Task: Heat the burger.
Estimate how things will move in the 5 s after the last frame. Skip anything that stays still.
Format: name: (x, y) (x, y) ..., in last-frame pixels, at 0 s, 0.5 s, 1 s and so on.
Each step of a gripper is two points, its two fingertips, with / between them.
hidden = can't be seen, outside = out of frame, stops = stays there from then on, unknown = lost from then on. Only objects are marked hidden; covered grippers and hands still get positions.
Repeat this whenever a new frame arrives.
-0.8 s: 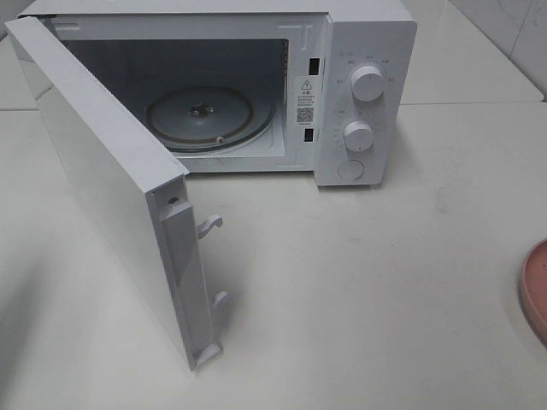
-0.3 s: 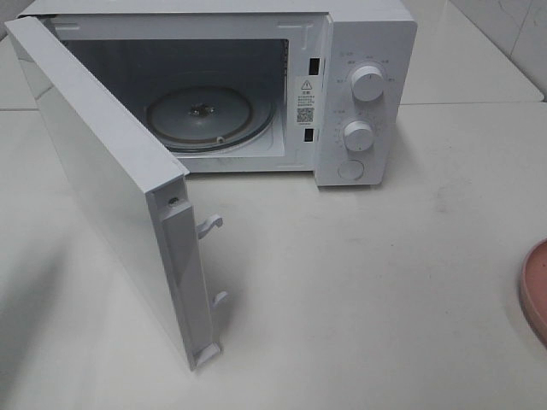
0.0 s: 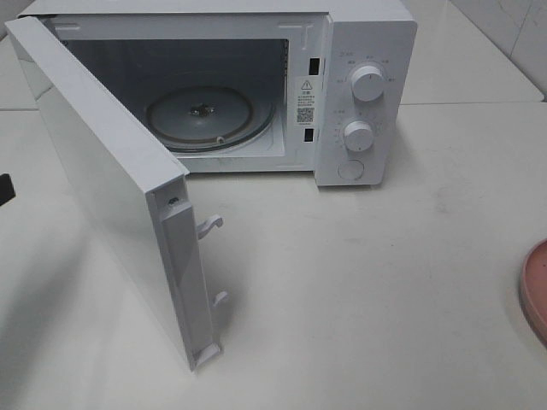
white microwave door: (115, 184) (118, 183) (174, 138) (176, 120) (177, 108) (177, 106) stops
black robot gripper: (0, 152)/(14, 187) (67, 141)/(92, 181) (140, 116)/(176, 154) (187, 97)/(233, 129) (225, 86)/(276, 114) (250, 87)/(300, 115) (275, 88)/(324, 116) (299, 111)/(347, 140) (296, 145)/(346, 175) (192, 167)/(258, 190) (89, 188)/(170, 205)

